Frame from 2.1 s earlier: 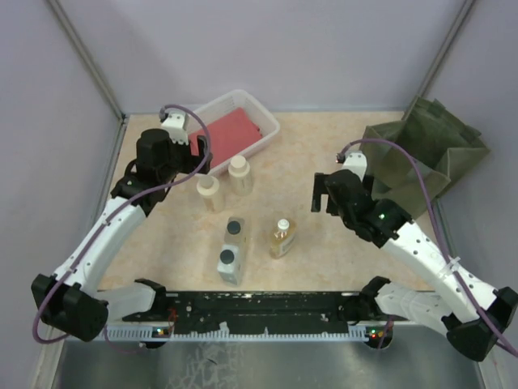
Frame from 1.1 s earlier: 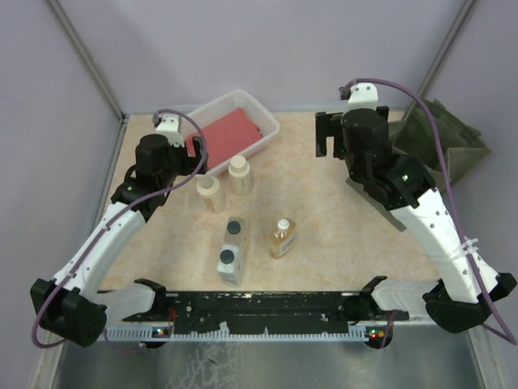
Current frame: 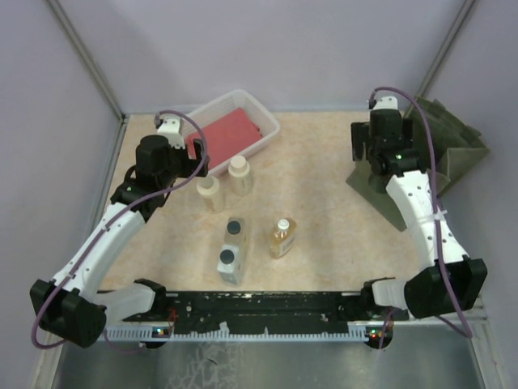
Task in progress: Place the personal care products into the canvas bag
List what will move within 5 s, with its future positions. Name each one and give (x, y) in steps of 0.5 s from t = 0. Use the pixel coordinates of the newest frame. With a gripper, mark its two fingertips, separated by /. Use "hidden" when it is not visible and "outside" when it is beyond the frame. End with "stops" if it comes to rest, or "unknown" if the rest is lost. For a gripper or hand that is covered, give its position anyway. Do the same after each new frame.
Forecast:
olive green canvas bag: (418, 159) (417, 159) (410, 160) (380, 162) (323, 168) (321, 170) stops
robot's left gripper: (179, 156)/(208, 158) (179, 156)/(208, 158) (179, 156)/(208, 158) (179, 157)/(208, 158) (179, 157)/(208, 159) (191, 162)/(218, 165) (221, 147)/(246, 156) (226, 158)/(249, 169) (233, 166)/(254, 180) (232, 174)/(251, 187) (234, 175)/(250, 186)
robot's right gripper: (365, 149)/(398, 146) (356, 154)/(387, 152) (356, 158)/(366, 157) (322, 163)/(328, 162) (272, 178)/(278, 176) (256, 184)/(280, 172) (262, 167)/(293, 154) (288, 162)/(323, 153) (309, 172)/(346, 165) (313, 179)/(349, 173) (313, 179)/(349, 173)

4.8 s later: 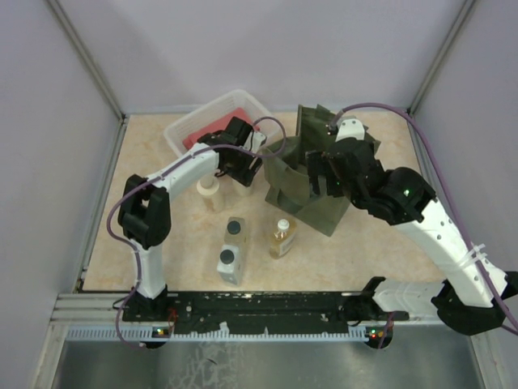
olive green canvas bag: (319, 169) (319, 169) (319, 169) (319, 169) (319, 169) (319, 169) (319, 169) (320, 170) (321, 172) (320, 176) (319, 180)
cream bottle labelled MURRAYLE: (241, 175) (240, 176) (233, 149) (229, 123) (271, 139) (312, 145) (325, 150) hidden hidden hidden hidden
robot's left gripper: (234, 175)/(250, 185) (232, 177)/(249, 188) (213, 141)/(234, 151) (211, 121)/(232, 133) (256, 132)/(270, 149) (299, 135)/(314, 152) (313, 139)/(328, 157) (316, 153)/(330, 173) (313, 171)/(324, 191) (310, 187)/(319, 206) (311, 191)/(320, 210)
robot's right gripper: (313, 179)/(349, 173) (315, 178)/(351, 172) (321, 179)/(357, 176) (333, 178)/(370, 179) (333, 177)/(370, 179) (342, 176)/(380, 180) (359, 181)/(398, 187) (366, 184)/(406, 191) (368, 187)/(407, 194) (366, 189)/(405, 196) (366, 191)/(404, 198)

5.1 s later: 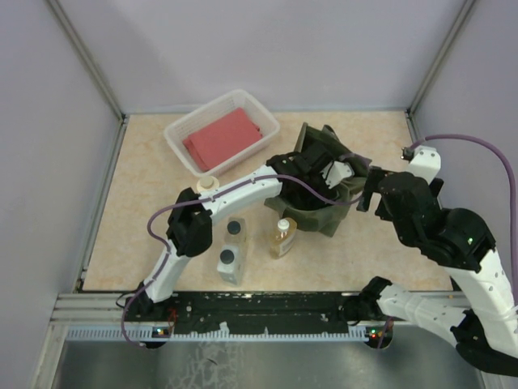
olive green canvas bag: (319, 181) (319, 173) (316, 173) stops
robot's left gripper: (311, 191)/(320, 211) (310, 169)/(324, 195) (275, 121)/(300, 145) (236, 128)/(263, 148) (235, 132)/(262, 152) (235, 136)/(261, 157) (234, 135)/(260, 157) (222, 150)/(247, 169) (192, 173)/(218, 184) (196, 186)/(221, 197) (198, 193)/(222, 203)
robot's right gripper: (365, 191)/(404, 198) (363, 187)/(401, 194) (356, 163)/(395, 167) (333, 168)/(365, 170) (336, 170)/(357, 171) (336, 174)/(364, 176) (347, 176)/(347, 176) (351, 166)/(351, 166) (355, 175)/(355, 175) stops

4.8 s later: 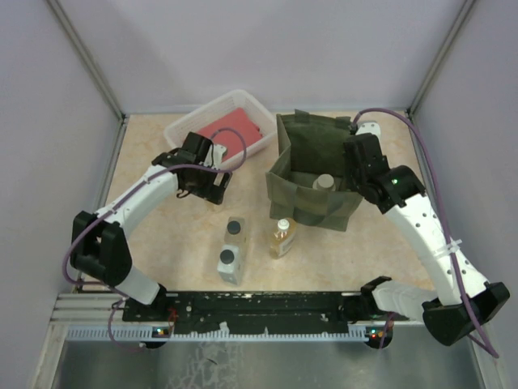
cream bottle: (210, 194) (210, 194) (216, 183) (231, 138) (267, 133) (310, 145) (325, 152) (329, 158) hidden hidden hidden
robot's left gripper: (197, 192)/(221, 202) (200, 194)/(222, 203) (206, 195)/(224, 202) (216, 133)/(234, 142) (249, 131)/(262, 142) (301, 144)/(314, 159) (316, 139)/(332, 153) (316, 149)/(332, 165) (310, 161)/(325, 177) (312, 166)/(325, 183) (324, 164)/(341, 186)
robot's right gripper: (357, 177)/(357, 177) (357, 178)/(357, 178) (357, 178)/(357, 178) (357, 180)/(357, 180) (357, 182)/(357, 182) (357, 182)/(357, 182) (357, 185)/(357, 185) stops

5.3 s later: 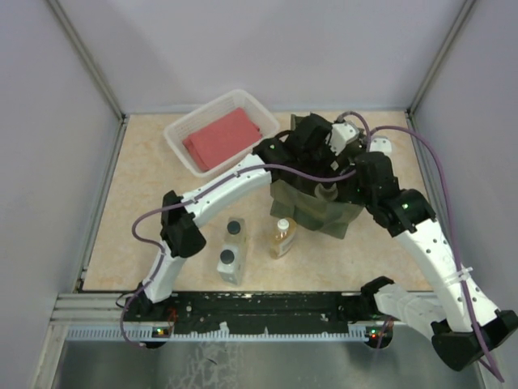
clear square bottle with dark cap: (236, 237) (236, 237) (236, 237) (236, 237) (237, 237) (240, 236) (251, 214) (274, 182) (315, 169) (312, 176) hidden
robot's left gripper: (321, 156)/(339, 178) (257, 133)/(284, 156) (219, 195)/(245, 212) (216, 217)/(243, 231) (222, 229)/(247, 244) (232, 231)/(245, 239) (238, 205)/(251, 214) (261, 165)/(273, 178) (307, 148)/(318, 161) (310, 156)/(321, 168) (297, 166)/(308, 177)

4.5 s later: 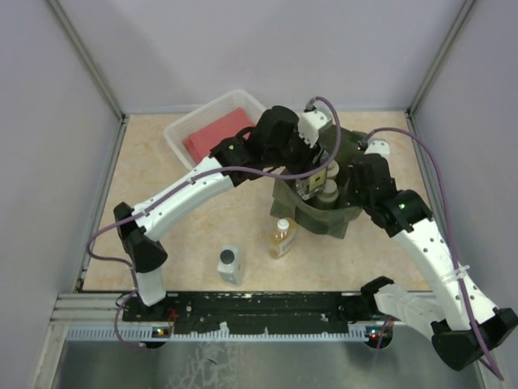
clear square bottle with dark cap: (312, 176) hidden hidden hidden (303, 182) stops
amber bottle with white cap: (282, 238) (282, 238) (282, 238) (282, 238) (282, 238) (282, 238) (282, 238) (282, 238) (277, 235) (277, 221) (297, 180)
robot's left gripper: (310, 156)/(321, 168) (297, 165)/(308, 177) (294, 173)/(305, 184) (288, 165)/(311, 184) (267, 128)/(295, 149) (250, 191)/(270, 214) (268, 214)/(285, 237) (277, 226)/(294, 247) (281, 229)/(292, 241) (264, 213)/(276, 228) (296, 153)/(308, 172)

